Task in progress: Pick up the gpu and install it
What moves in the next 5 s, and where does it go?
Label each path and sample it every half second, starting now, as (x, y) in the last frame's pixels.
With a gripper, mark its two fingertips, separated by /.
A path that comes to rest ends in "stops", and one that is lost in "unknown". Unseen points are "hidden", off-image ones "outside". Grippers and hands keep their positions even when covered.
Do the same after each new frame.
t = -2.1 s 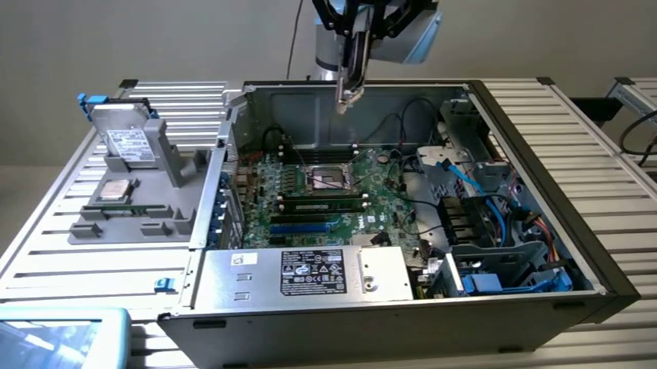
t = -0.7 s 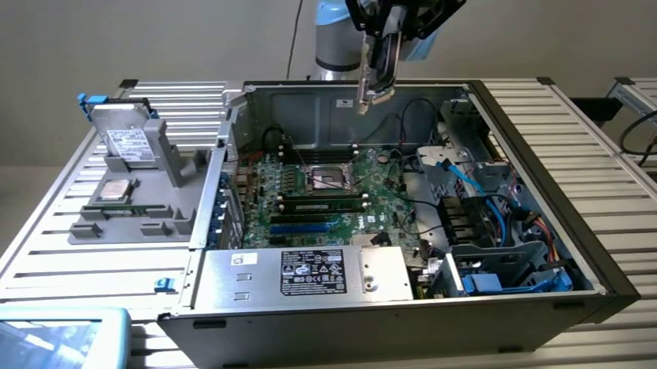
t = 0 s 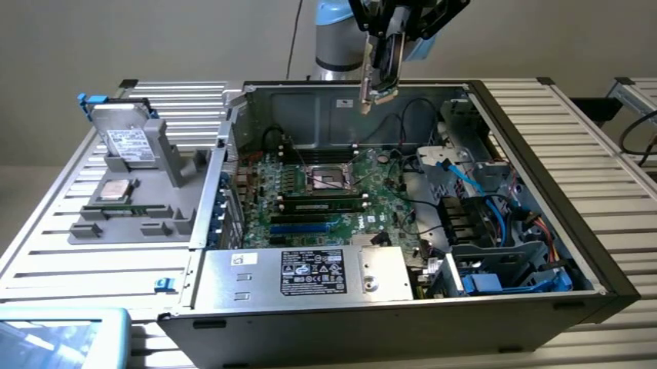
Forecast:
graphics card: (383, 69) (383, 69) (383, 69) (384, 67) (383, 67) (380, 68) (378, 69) (375, 70) (373, 72) (371, 73) (369, 75)
gripper: (390, 64)/(375, 62) (390, 64)/(375, 62) (390, 64)/(375, 62) (391, 64)/(376, 62) (390, 60)/(376, 58) (388, 61)/(374, 60) (385, 63)/(371, 63) (382, 66)/(369, 66) (379, 66)/(366, 67) (376, 66)/(364, 68) (373, 67)/(362, 69)

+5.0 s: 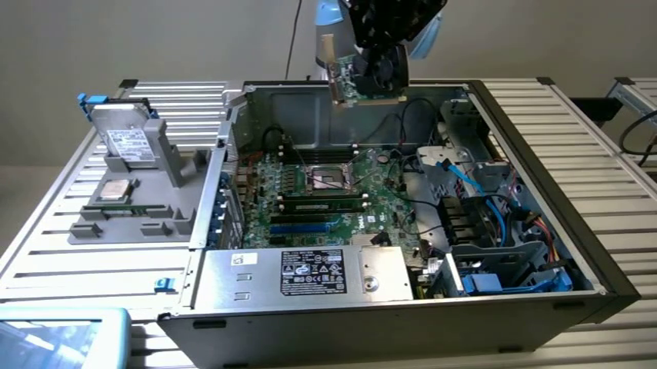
graphics card: (369, 75) (366, 77) (363, 79) (360, 81) (358, 83) (355, 85) (353, 87) (350, 89) (347, 92) (344, 95) (342, 98)
gripper: (373, 67)/(362, 69) (370, 69)/(359, 72) (368, 69)/(357, 72) (364, 71)/(355, 74) (362, 73)/(353, 77) (359, 75)/(352, 80) (357, 78)/(350, 83) (355, 80)/(349, 86) (353, 83)/(349, 89) (351, 86)/(348, 92) (349, 89)/(348, 95)

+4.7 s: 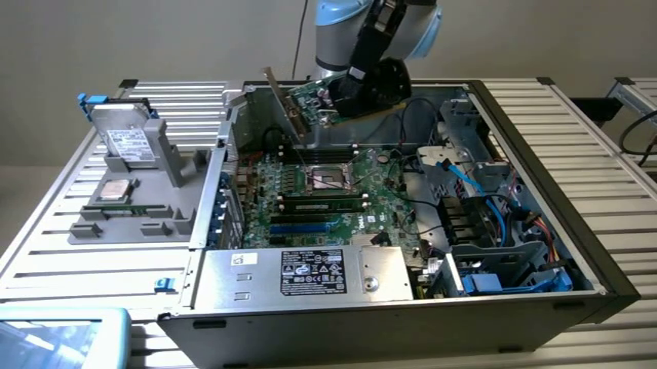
graphics card: (343, 96) (341, 99) (338, 102) (335, 107) (332, 115) (329, 123) (328, 131) (327, 137) (326, 142) (325, 147) (324, 151)
gripper: (351, 87)/(348, 93) (348, 89)/(346, 96) (346, 91)/(344, 97) (343, 96)/(342, 102) (340, 102)/(338, 108) (337, 108)/(336, 115) (336, 117)/(335, 124) (335, 124)/(335, 132) (335, 131)/(334, 139) (334, 138)/(333, 146) (332, 143)/(332, 151)

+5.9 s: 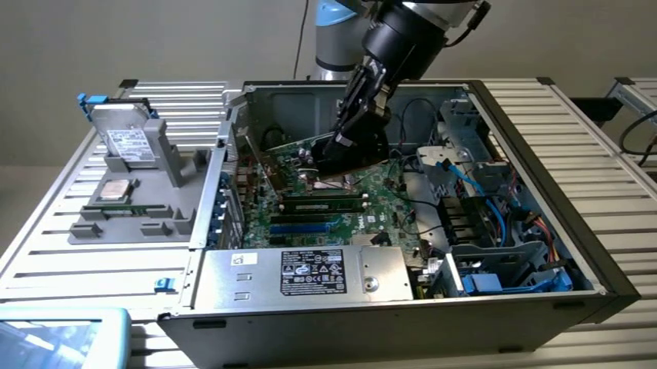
graphics card: (322, 159) (320, 161) (318, 163) (316, 166) (312, 168) (308, 171) (306, 174) (305, 177) (304, 180) (301, 183) (300, 186)
gripper: (332, 148)/(332, 156) (331, 151)/(332, 159) (327, 152)/(328, 160) (325, 154)/(326, 162) (322, 159)/(323, 167) (315, 160)/(316, 168) (314, 165)/(315, 173) (314, 169)/(315, 177) (314, 174)/(314, 182) (311, 176)/(312, 185) (309, 179)/(310, 187)

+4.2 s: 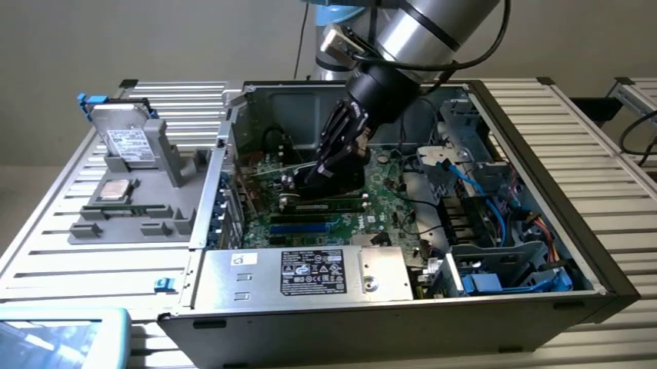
graphics card: (303, 181) (301, 184) (299, 187) (298, 191) (297, 193) stops
gripper: (313, 175)/(314, 184) (310, 177)/(310, 185) (309, 181)/(310, 189) (307, 183)/(308, 191) (305, 185)/(305, 193) (306, 188)/(306, 196) stops

